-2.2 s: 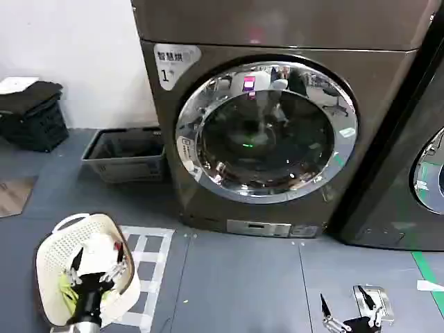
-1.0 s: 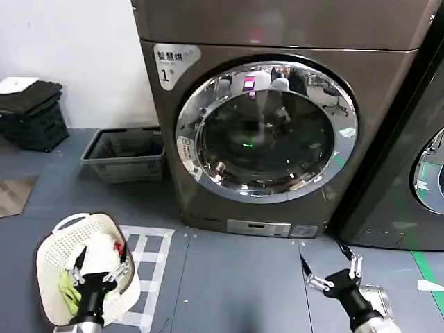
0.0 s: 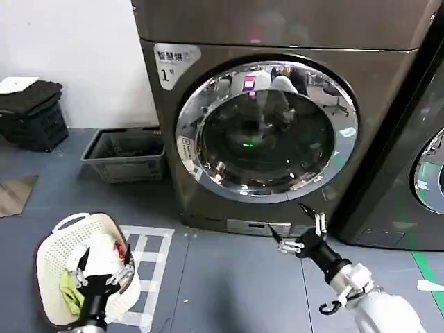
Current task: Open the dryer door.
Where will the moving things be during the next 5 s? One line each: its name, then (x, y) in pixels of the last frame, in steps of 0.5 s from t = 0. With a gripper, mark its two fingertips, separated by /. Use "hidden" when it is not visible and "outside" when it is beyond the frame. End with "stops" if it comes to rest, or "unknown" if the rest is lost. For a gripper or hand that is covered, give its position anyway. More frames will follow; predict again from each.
right gripper: (268, 223)/(298, 203) (261, 217)/(289, 195) (254, 210)/(281, 186) (246, 200)/(273, 176) (228, 188)/(255, 163) (213, 181)/(239, 156) (204, 176)/(231, 152) (197, 176)/(224, 152) (193, 176)/(220, 151) (188, 175)/(214, 151) (184, 174)/(209, 150)

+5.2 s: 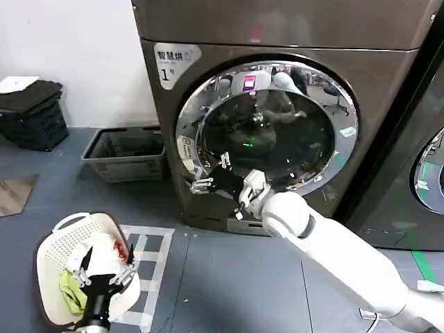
round chrome and glass dryer door: (266, 133) (266, 133) (266, 133) (266, 133) (266, 133) (266, 133) (265, 134) (263, 136) (262, 140) (260, 144) (258, 151)
left gripper: (92, 246)/(132, 243) (92, 246)/(132, 243) (93, 246)/(132, 243) (93, 246)/(132, 243) (93, 246)/(132, 243) (93, 246)/(132, 243) (93, 245)/(133, 243) (93, 245)/(133, 242) (91, 235)/(131, 233) (85, 212)/(125, 212) (91, 194)/(129, 194)
right gripper: (182, 173)/(207, 150) (180, 171)/(205, 148) (178, 169)/(202, 146) (176, 166)/(200, 144) (173, 164)/(198, 143) (170, 164)/(195, 143) (168, 168)/(193, 146) (165, 179)/(191, 155) (164, 191)/(190, 164) (164, 208)/(192, 176) (165, 227)/(193, 189)

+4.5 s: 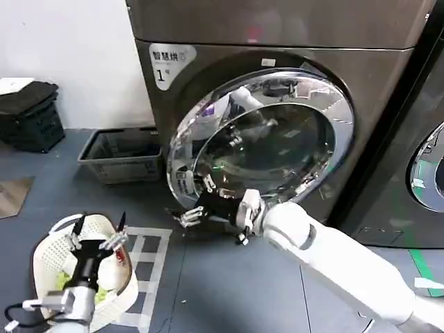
round chrome and glass dryer door: (260, 144) (258, 151) (257, 159) (260, 167) (265, 178) (273, 185) (281, 191) (292, 191) (296, 189) (302, 198) (334, 217)
left gripper: (85, 212)/(125, 212) (91, 194)/(129, 194) (110, 180)/(145, 185) (134, 173)/(166, 184) (156, 169)/(185, 185) (172, 167)/(200, 189) (196, 169)/(220, 196) (224, 180)/(245, 218) (240, 191)/(254, 230) (250, 198)/(267, 240) (277, 207)/(295, 253)
right gripper: (164, 208)/(192, 176) (165, 227)/(193, 189) (174, 249)/(197, 204) (182, 271)/(203, 220) (198, 296)/(214, 235) (211, 311)/(226, 246) (229, 328)/(237, 258) (247, 323)/(253, 258) (264, 298)/(272, 247) (282, 295)/(289, 245) (323, 295)/(333, 248)

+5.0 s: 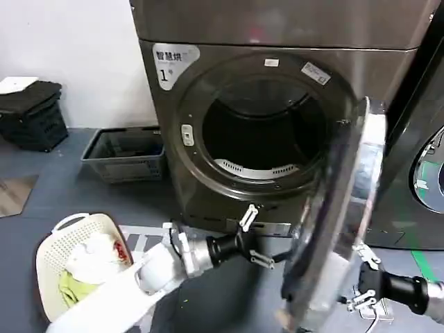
round chrome and glass dryer door: (334, 217) (377, 227) (397, 227) (409, 224) (420, 220) (428, 213) (429, 196) (427, 185) stops
left gripper: (277, 207)/(295, 253) (304, 217)/(318, 264) (326, 215)/(341, 261) (345, 211)/(362, 257) (362, 203)/(377, 247) (375, 195)/(385, 236) (375, 185)/(385, 223) (360, 185)/(368, 222) (368, 191)/(375, 230) (368, 196)/(384, 239) (318, 193)/(339, 234)

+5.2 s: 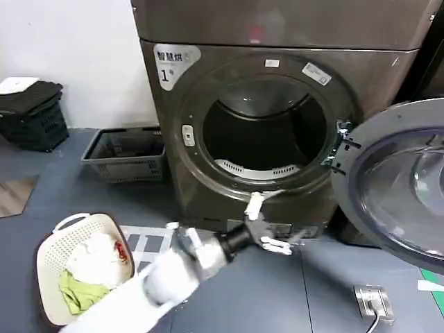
left gripper: (285, 190)/(307, 229) (235, 204)/(244, 234) (186, 218)/(182, 239) (143, 233)/(129, 246) (127, 250)/(113, 262) (120, 254)/(104, 267) (115, 254)/(97, 268) (103, 250)/(84, 266) (90, 245)/(69, 263) (87, 251)/(66, 269) (87, 253)/(65, 271)

